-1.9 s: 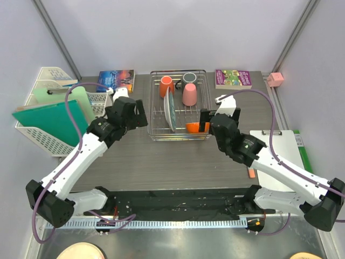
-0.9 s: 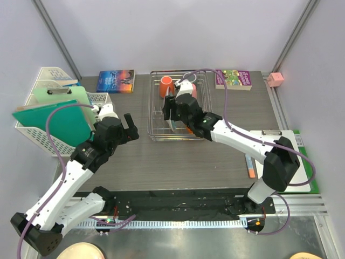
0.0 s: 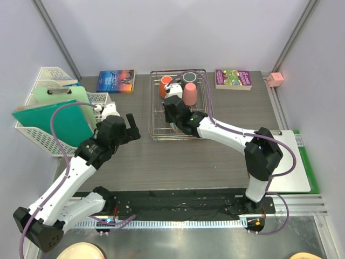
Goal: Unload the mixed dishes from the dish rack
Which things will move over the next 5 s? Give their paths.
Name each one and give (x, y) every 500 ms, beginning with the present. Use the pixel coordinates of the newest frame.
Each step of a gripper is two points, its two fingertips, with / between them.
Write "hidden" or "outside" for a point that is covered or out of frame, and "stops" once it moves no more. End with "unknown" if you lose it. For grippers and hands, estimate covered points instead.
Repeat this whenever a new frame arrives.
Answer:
red and teal floral plate: (170, 110) (172, 107) (174, 105) (186, 114) (189, 131) (186, 139) (182, 142) (182, 143) (177, 147) (173, 144) (169, 153)
robot's left gripper: (117, 134)/(137, 129) (118, 135)/(138, 129) (119, 134)/(138, 128) (121, 118)/(142, 112) (141, 119)/(160, 119) (145, 124)/(162, 126) (158, 128)/(171, 130) (169, 135)/(171, 136) (166, 138)/(167, 139) (164, 118)/(165, 118) (153, 158)/(154, 158)
robot's right gripper: (168, 112)/(169, 111) (169, 112)/(171, 112) (169, 111)/(171, 111) (187, 122)/(188, 120) (185, 146)/(186, 145) (187, 153)/(187, 152) (181, 158)/(181, 157) (179, 158)/(180, 157) (173, 164)/(182, 152) (187, 151)/(209, 136) (232, 128)/(248, 128)

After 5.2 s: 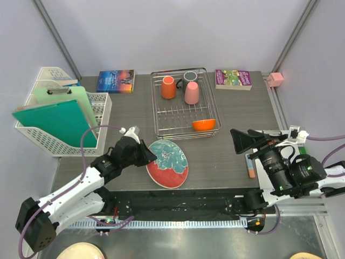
red and teal floral plate: (167, 164) (175, 167) (180, 167) stops
orange bowl with white interior: (204, 125) (204, 125) (204, 125) (204, 125) (204, 125) (204, 125) (204, 125) (204, 125) (203, 125) (204, 121) (207, 115)
robot's left gripper: (154, 157)/(156, 156) (163, 162)/(164, 161) (162, 167)/(170, 163) (148, 165)/(165, 159) (151, 128)/(170, 127) (191, 113)/(203, 121) (193, 112)/(202, 123) (201, 119)/(206, 127) (205, 126)/(206, 129) (205, 124)/(206, 126) (197, 85)/(197, 85)
robot's right gripper: (229, 129)/(246, 129) (227, 132)/(244, 132) (220, 135)/(239, 134) (219, 137)/(238, 136) (212, 138)/(234, 135) (215, 137)/(236, 135) (214, 139)/(235, 138) stops

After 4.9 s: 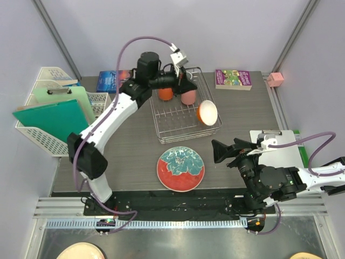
orange bowl with white interior: (207, 113) (205, 122) (205, 123) (205, 123) (205, 123) (205, 123) hidden (204, 121) (204, 121) (204, 122) (201, 123)
robot's left gripper: (198, 88)/(198, 88) (193, 99)/(194, 100) (196, 119)/(201, 129) (200, 121)/(203, 132) (204, 121)/(208, 131) (205, 119)/(209, 129) (202, 115)/(207, 125) (200, 105)/(206, 116) (196, 104)/(203, 115) (198, 113)/(200, 116) (197, 114)/(197, 114)

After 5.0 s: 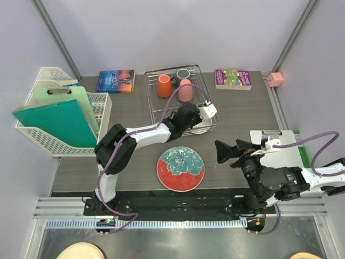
orange bowl with white interior: (201, 123) (202, 126) (206, 121) (210, 98) (199, 94) (179, 111) (170, 121) (170, 125) (175, 129) (176, 137) (172, 145)
robot's left gripper: (197, 114)/(197, 114) (198, 117)/(198, 118) (201, 114)/(202, 114) (199, 86)/(199, 87) (188, 89)/(189, 89) (167, 113)/(168, 113) (156, 121)/(156, 121) (158, 122)/(158, 122) (155, 123)/(165, 124) (145, 126)/(166, 129) (140, 135)/(160, 137)
robot's right gripper: (215, 141)/(235, 140) (215, 141)/(235, 140) (215, 141)/(235, 140) (218, 137)/(238, 137) (227, 127)/(248, 127) (202, 109)/(229, 109) (182, 106)/(203, 105) (175, 122)/(189, 120) (183, 127)/(184, 127) (185, 136)/(186, 136) (179, 145)/(181, 145)

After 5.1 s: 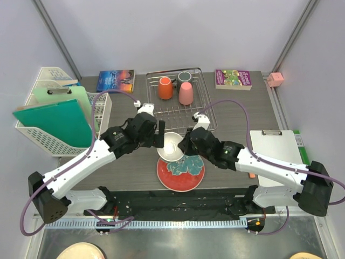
orange bowl with white interior: (171, 147) (181, 157) (185, 165) (184, 167) (180, 167) stops
robot's left gripper: (140, 136)/(161, 138) (149, 140)/(168, 143) (148, 125)/(165, 130) (135, 129)/(155, 130) (134, 131)/(154, 132) (133, 132)/(153, 132) (133, 129)/(154, 129) (146, 91)/(166, 88) (150, 88)/(167, 85) (155, 82)/(171, 79) (161, 82)/(176, 80)
robot's right gripper: (180, 146)/(182, 146) (187, 151)/(188, 151) (196, 163)/(197, 162) (192, 166)/(194, 165) (189, 164)/(190, 163) (184, 165)/(194, 163) (184, 144)/(204, 140) (192, 120)/(214, 117) (190, 125)/(211, 121) (189, 129)/(209, 124) (186, 129)/(206, 124)

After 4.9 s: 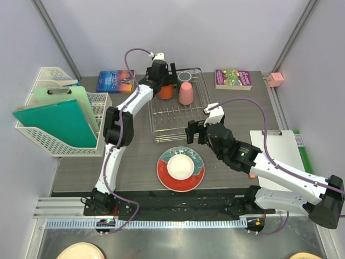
orange mug: (165, 88) (166, 89) (164, 92) (161, 79) (177, 97) (180, 95) (182, 100) (181, 102) (182, 102) (206, 103) (215, 116)
robot's left gripper: (160, 81)/(176, 78) (161, 85)/(173, 83) (158, 87)/(170, 86) (151, 69)/(165, 66) (172, 91)/(176, 85) (178, 87)/(173, 80) (181, 92)/(176, 86) (182, 95)/(177, 89) (181, 94)/(176, 88) (159, 89)/(164, 79) (137, 111)/(147, 96)
robot's right gripper: (186, 129)/(206, 124) (187, 130)/(207, 125) (188, 128)/(208, 124) (194, 123)/(215, 120) (203, 114)/(220, 114) (198, 118)/(213, 115) (186, 112)/(201, 109) (186, 106)/(191, 106) (188, 104)/(189, 104) (215, 106)/(216, 106) (226, 134)/(228, 134)

